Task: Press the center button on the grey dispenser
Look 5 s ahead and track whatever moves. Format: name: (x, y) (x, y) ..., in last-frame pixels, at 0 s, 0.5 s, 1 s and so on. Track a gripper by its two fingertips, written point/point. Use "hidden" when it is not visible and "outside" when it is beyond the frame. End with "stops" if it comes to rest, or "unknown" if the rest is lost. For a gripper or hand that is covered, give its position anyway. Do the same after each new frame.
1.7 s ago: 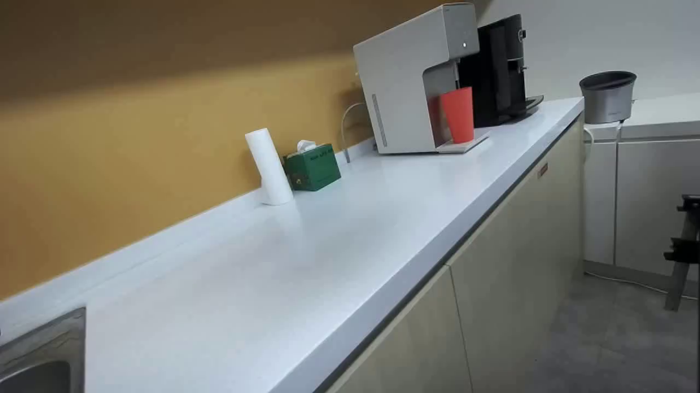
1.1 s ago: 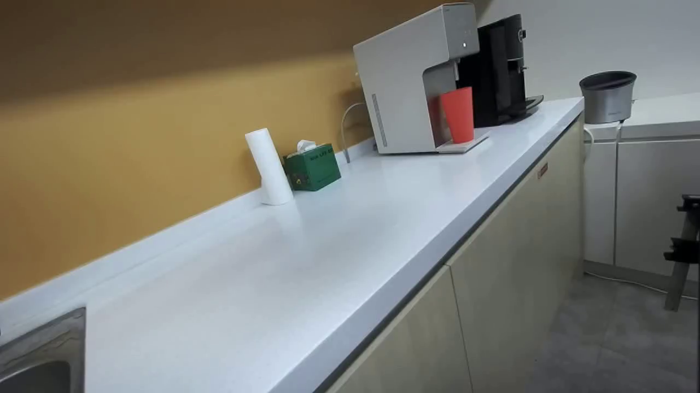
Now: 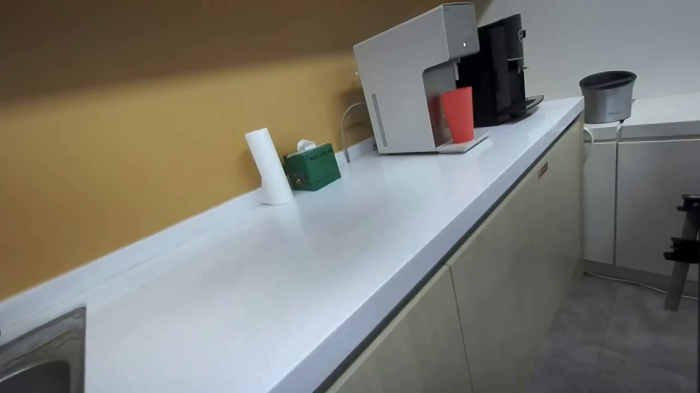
gripper: outside/(469, 4) outside outside outside outside/(497, 1) (510, 11)/(495, 16) (496, 20)/(496, 20) (487, 28)/(486, 28) (485, 31)/(485, 31) stops

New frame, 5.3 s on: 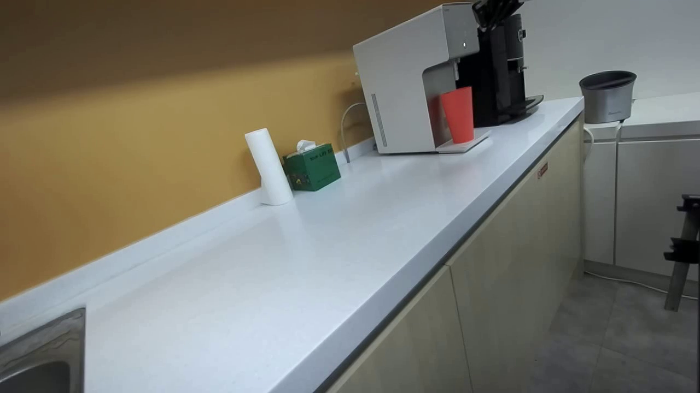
gripper: (483, 38)/(483, 38) (478, 38)/(478, 38) (479, 38)/(479, 39) (477, 43)/(477, 43) (474, 46)/(474, 46) (471, 47)/(471, 47) (472, 49)/(471, 49) (472, 47)/(472, 47) (485, 40)/(485, 40) (486, 36)/(486, 36) (475, 38)/(475, 38)

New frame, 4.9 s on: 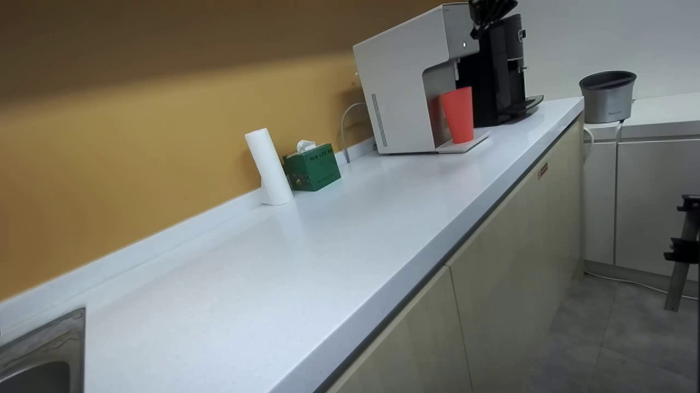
gripper: (476, 38)/(476, 38) (474, 40)/(474, 40) (473, 42)/(473, 42) (472, 41)/(472, 41) (472, 42)/(472, 42) (471, 44)/(471, 44) (470, 44)/(470, 44) (470, 45)/(470, 45) (478, 51)/(478, 51) (501, 28)/(493, 32) outside/(484, 3)

